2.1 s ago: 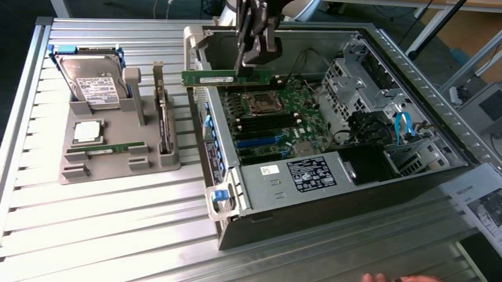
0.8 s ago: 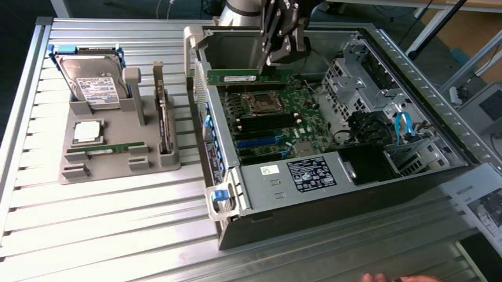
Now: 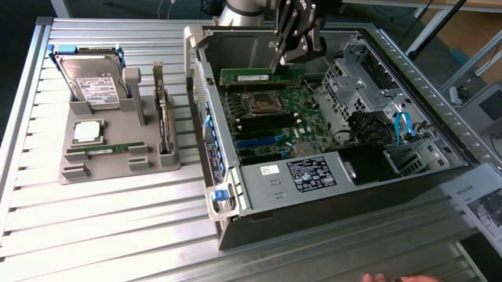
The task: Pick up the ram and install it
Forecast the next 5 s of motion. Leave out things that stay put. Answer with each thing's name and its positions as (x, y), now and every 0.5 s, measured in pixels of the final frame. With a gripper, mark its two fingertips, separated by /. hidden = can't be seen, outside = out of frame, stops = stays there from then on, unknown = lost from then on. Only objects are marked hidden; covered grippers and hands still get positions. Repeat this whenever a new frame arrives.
green RAM stick: (263, 77) (270, 76) (277, 76) (284, 75) (289, 75) (290, 75) (289, 73) (288, 70) (287, 67) (285, 64) (283, 62)
black robot gripper: (279, 75)/(280, 71) (286, 75)/(287, 71) (293, 74)/(294, 70) (300, 74)/(301, 70) (305, 74)/(305, 70) (306, 73)/(306, 69) (305, 71)/(306, 68) (303, 69)/(304, 65) (302, 66)/(302, 62) (300, 63)/(301, 59) (299, 61)/(299, 57)

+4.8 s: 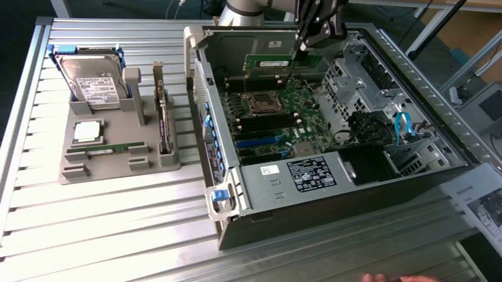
green RAM stick: (283, 62) (283, 61) (282, 62) (281, 65) (280, 68) (279, 70) (278, 73) stops
black robot gripper: (299, 61)/(300, 57) (298, 60)/(299, 56) (298, 61)/(299, 57) (297, 63)/(298, 59) (296, 66)/(296, 62) (294, 69)/(295, 65) (293, 71)/(294, 67) stops

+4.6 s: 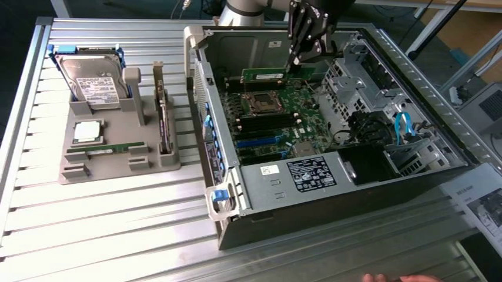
green RAM stick: (278, 75) (279, 75) (280, 75) (281, 75) (282, 74) (281, 77) (280, 80) (279, 83) (277, 87) (276, 90) (275, 94)
black robot gripper: (293, 74)/(293, 70) (294, 73)/(294, 70) (295, 73)/(295, 69) (296, 73)/(296, 69) (296, 73)/(297, 69) (295, 76)/(296, 72) (294, 79)/(295, 75) (292, 81)/(293, 78) (291, 85)/(291, 81) (289, 89)/(290, 85) (288, 92)/(289, 89)

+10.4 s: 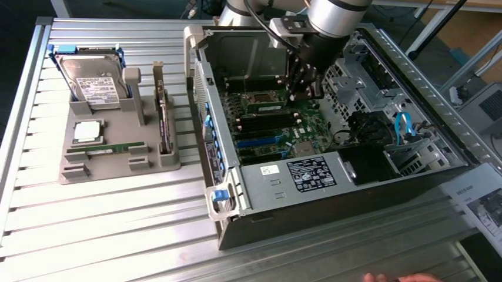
black robot gripper: (291, 105)/(292, 101) (290, 104)/(291, 100) (290, 103)/(290, 99) (289, 101)/(290, 97) (288, 102)/(289, 98) (288, 103)/(289, 99) (287, 105)/(288, 101) (287, 107)/(287, 103) (285, 109)/(286, 105) stops

